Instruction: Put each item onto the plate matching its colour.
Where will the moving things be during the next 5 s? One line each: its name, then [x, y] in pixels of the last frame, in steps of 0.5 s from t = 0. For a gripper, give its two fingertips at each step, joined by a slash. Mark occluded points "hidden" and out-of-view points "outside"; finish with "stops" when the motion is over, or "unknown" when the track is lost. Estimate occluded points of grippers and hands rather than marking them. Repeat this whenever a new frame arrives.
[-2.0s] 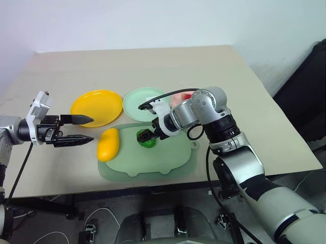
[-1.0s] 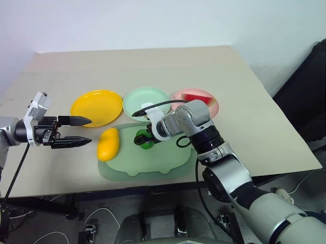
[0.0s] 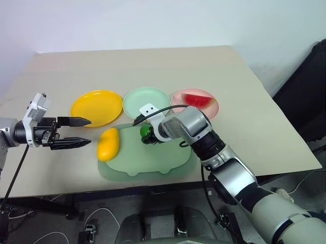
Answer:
green lime: [148, 133] [156, 125] [149, 110] [147, 98] [147, 103] [145, 111] [148, 111] [156, 111] [157, 111] stops
left gripper: [92, 123]/[92, 141] [92, 119]/[92, 138] [93, 117]/[93, 135] [94, 118]/[94, 137] [93, 120]/[93, 139] [91, 120]/[91, 139] [90, 119]/[90, 138] [92, 119]/[92, 138] [94, 117]/[94, 136] [97, 117]/[98, 135] [98, 123]/[105, 136]
right gripper: [142, 141]/[150, 132] [150, 132]/[157, 123] [142, 118]/[150, 109] [137, 103]/[149, 95] [137, 106]/[151, 100] [136, 108]/[152, 103] [132, 93]/[150, 91] [139, 84]/[156, 82] [160, 95]/[174, 88] [172, 136]/[177, 119] [174, 138]/[177, 119]

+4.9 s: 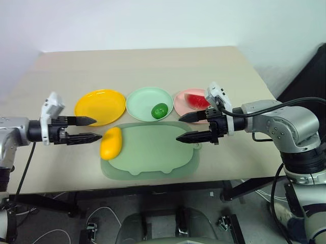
yellow mango: [111, 143] [113, 142] [113, 142] [114, 142] [116, 141] [114, 142] [118, 142] stops
left gripper: [97, 121]/[102, 136] [100, 125]/[113, 130] [95, 116]/[110, 109] [99, 130]/[114, 125] [104, 140]/[118, 136] [113, 144]/[128, 142] [117, 144]/[132, 142] stops
right gripper: [176, 139]/[178, 120] [169, 134]/[173, 117] [164, 132]/[170, 116] [162, 130]/[169, 114] [160, 128]/[167, 113] [160, 127]/[167, 112] [159, 125]/[167, 110] [159, 124]/[167, 109] stops

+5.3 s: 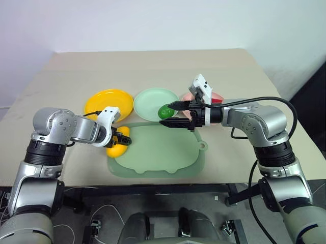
yellow mango: [118, 142] [110, 134] [94, 120] [94, 114] [98, 108] [99, 106] stops
left gripper: [118, 143]/[132, 142] [110, 136]/[125, 135] [95, 122]/[110, 121] [93, 116]/[107, 115] [96, 110]/[111, 109] [96, 108]/[112, 108] [96, 107]/[113, 108] [96, 106]/[114, 108] [93, 98]/[112, 99] [100, 96]/[118, 95] [108, 103]/[123, 104]
right gripper: [158, 122]/[167, 106] [158, 122]/[166, 106] [158, 122]/[166, 107] [157, 122]/[166, 106] [157, 121]/[166, 106] [160, 122]/[169, 106] [164, 123]/[172, 107] [168, 124]/[175, 107] [168, 124]/[174, 107] [169, 121]/[176, 105] [173, 118]/[181, 103]

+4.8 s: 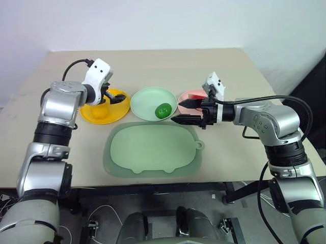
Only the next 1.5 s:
left gripper: [108, 97]/[126, 97] [106, 105]/[118, 110] [104, 107]/[108, 120] [102, 108]/[102, 127]
right gripper: [171, 118]/[178, 104] [178, 118]/[185, 103] [185, 119]/[192, 103] [191, 120]/[196, 104]

